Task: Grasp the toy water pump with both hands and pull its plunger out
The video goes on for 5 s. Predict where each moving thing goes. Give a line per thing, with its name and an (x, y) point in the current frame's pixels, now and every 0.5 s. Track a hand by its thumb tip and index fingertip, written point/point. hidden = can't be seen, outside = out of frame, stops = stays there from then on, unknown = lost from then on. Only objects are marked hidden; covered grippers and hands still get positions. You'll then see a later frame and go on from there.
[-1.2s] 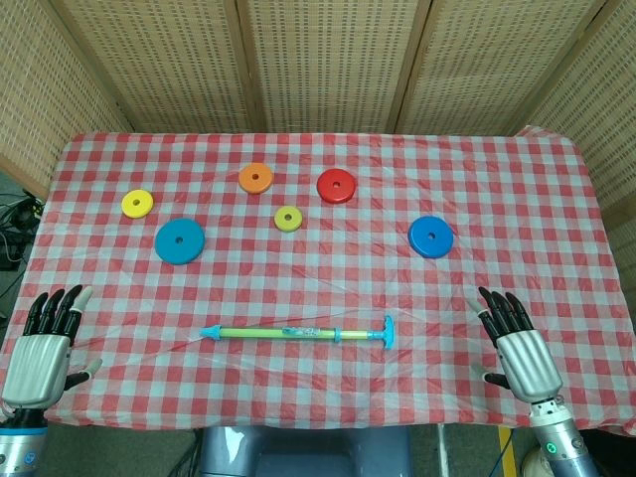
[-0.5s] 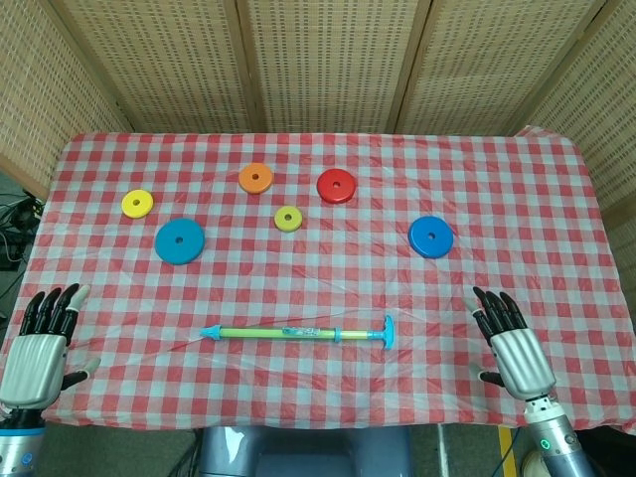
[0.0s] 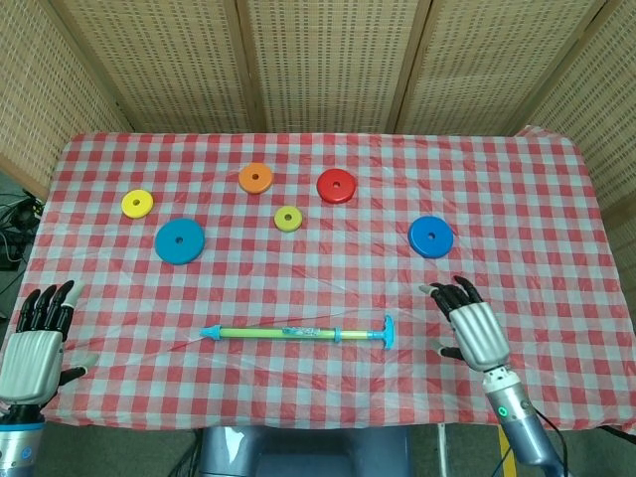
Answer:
green and blue toy water pump: (298, 333) (298, 333) (298, 333) (298, 333) (298, 333) (292, 331) (288, 297) (280, 267) (278, 253) (280, 249) (284, 248)
left robot hand: (96, 357)/(81, 282) (88, 351)/(72, 277) (85, 351)/(67, 277) (88, 352)/(71, 278) (89, 352)/(71, 279) (89, 352)/(72, 279) (99, 337)/(82, 262) (143, 290)/(139, 224) (188, 264)/(194, 216) (219, 260)/(229, 230) (226, 261)/(233, 237)
right robot hand: (432, 343)/(419, 287) (362, 337)/(355, 297) (352, 337)/(347, 311) (363, 341)/(361, 318) (371, 341)/(369, 324) (371, 338)/(371, 323) (370, 305)/(370, 290) (365, 273)/(365, 258) (364, 259)/(364, 244) (365, 255)/(365, 240) (368, 255)/(369, 240)

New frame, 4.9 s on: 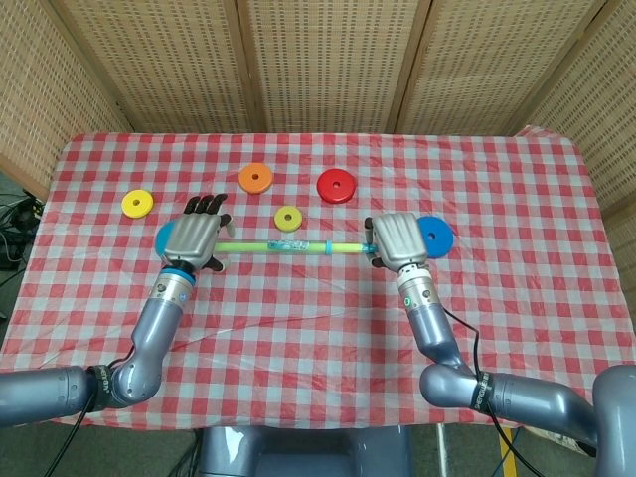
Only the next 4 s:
green and blue toy water pump: (283, 247) (284, 250) (284, 252) (277, 248) (277, 244) (285, 244) (300, 247) (325, 260) (325, 263)
left robot hand: (226, 260)/(233, 236) (224, 263)/(230, 241) (223, 265)/(225, 247) (191, 267)/(193, 248) (170, 264)/(172, 245) (177, 265)/(179, 246) (184, 268)/(185, 241) (191, 277)/(192, 214) (179, 285)/(178, 218)
right robot hand: (368, 254)/(369, 240) (372, 255)/(373, 240) (378, 253)/(379, 238) (396, 245)/(399, 231) (424, 238)/(427, 223) (435, 237)/(439, 222) (448, 238)/(452, 216) (461, 250)/(467, 201) (471, 260)/(481, 196)

